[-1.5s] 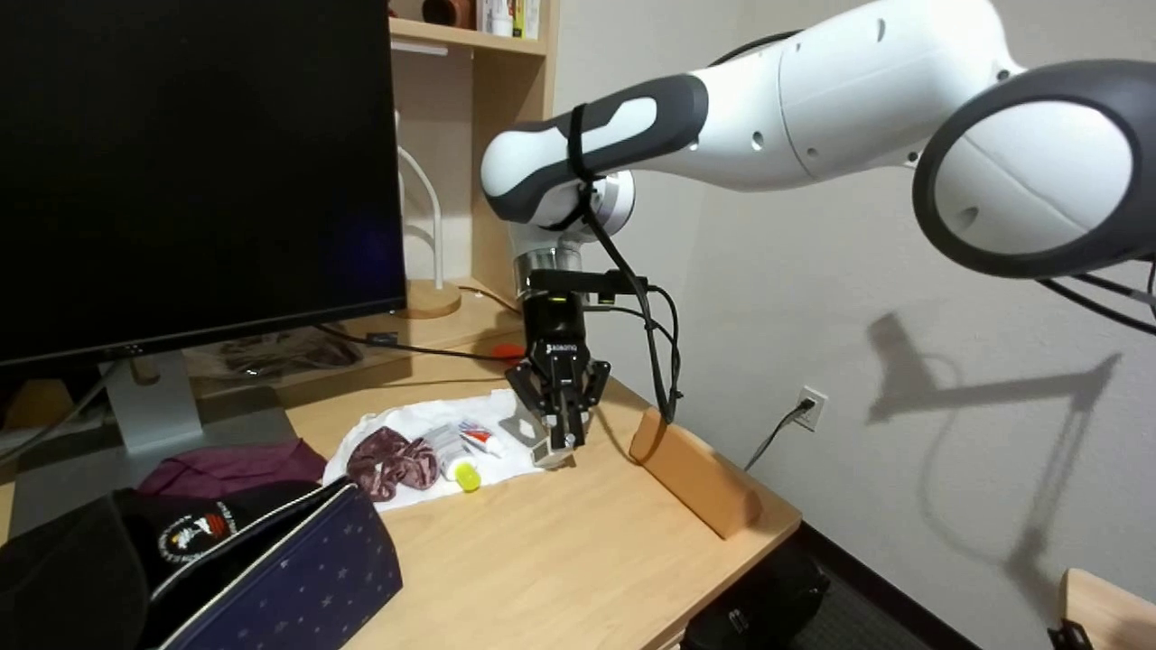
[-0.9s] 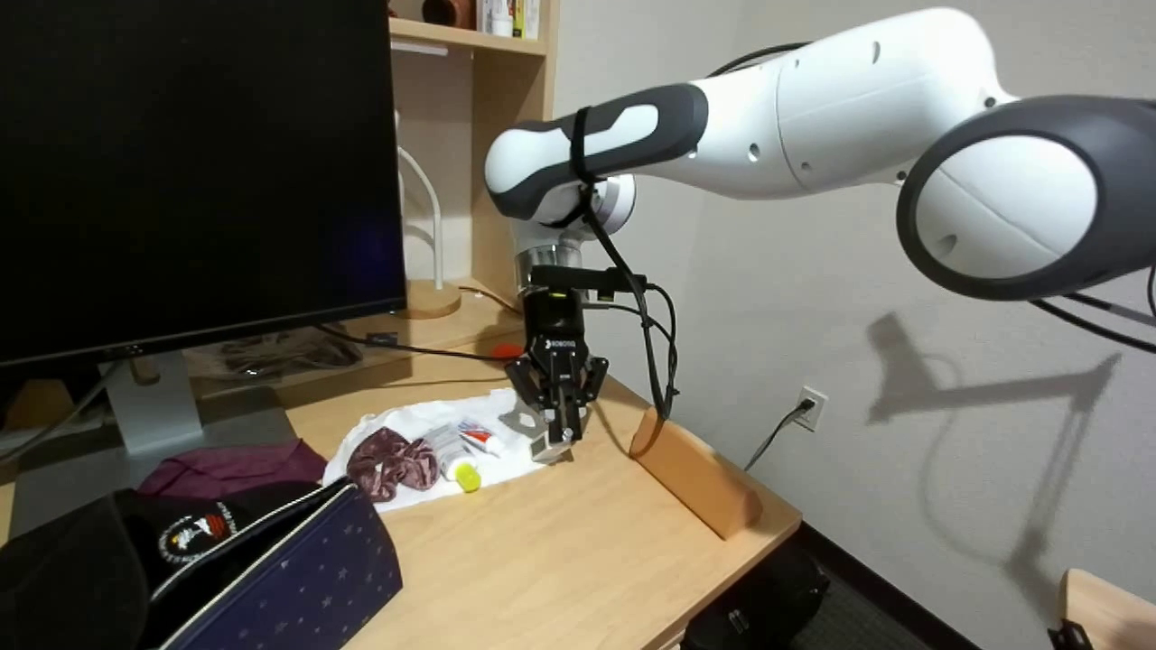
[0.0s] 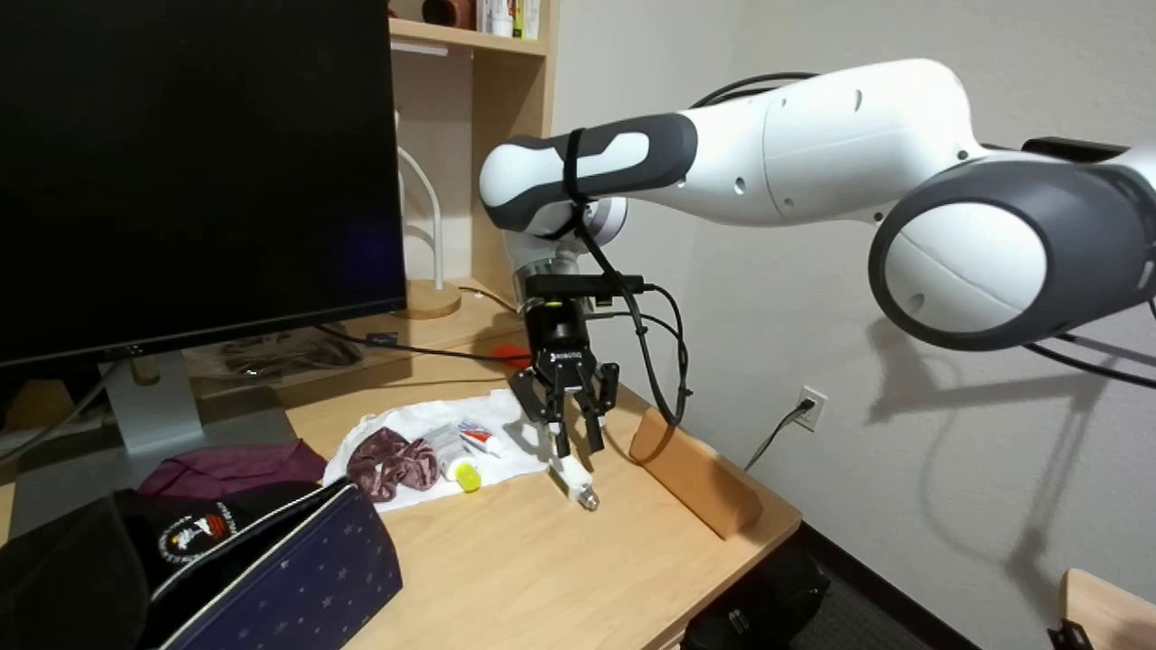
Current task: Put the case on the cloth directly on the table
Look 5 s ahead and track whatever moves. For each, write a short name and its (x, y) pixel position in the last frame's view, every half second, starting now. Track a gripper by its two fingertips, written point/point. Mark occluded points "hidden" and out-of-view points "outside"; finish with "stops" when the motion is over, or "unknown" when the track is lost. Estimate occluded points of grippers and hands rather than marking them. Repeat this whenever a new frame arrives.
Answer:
gripper: (598, 451)/(570, 457) (607, 438)/(546, 449) (573, 426)/(510, 435) (556, 402)/(499, 416) (559, 369)/(502, 381) (571, 352)/(512, 362) (595, 355)/(535, 365) (685, 397)/(626, 414) (678, 402)/(622, 418) (636, 434)/(574, 453) (615, 452)/(556, 476)

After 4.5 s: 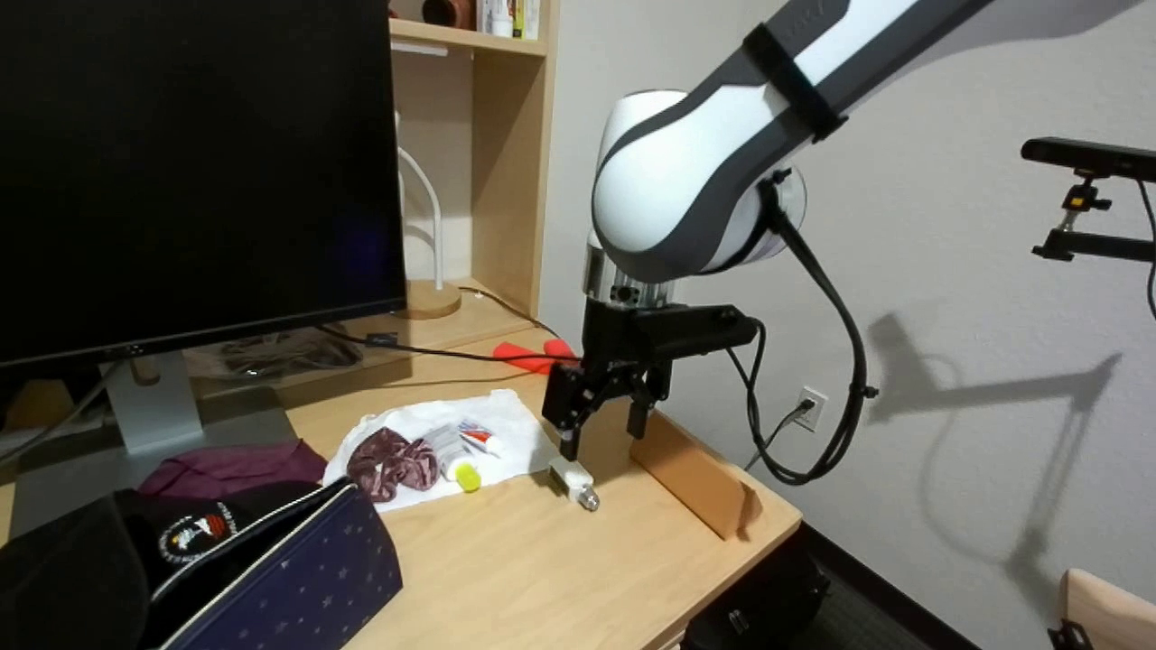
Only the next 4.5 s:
small white bottle with silver cap: (574, 480) (574, 480) (574, 480) (574, 480) (569, 468) (557, 425) (535, 413) (524, 432) stops
gripper: (634, 436)/(572, 455) (614, 453)/(554, 477) (606, 453)/(547, 475) (599, 472)/(555, 487) (585, 478)/(563, 486) (573, 428)/(551, 433) (550, 419)/(528, 423) (540, 434)/(518, 438) (546, 410)/(500, 418) (616, 321)/(549, 330)

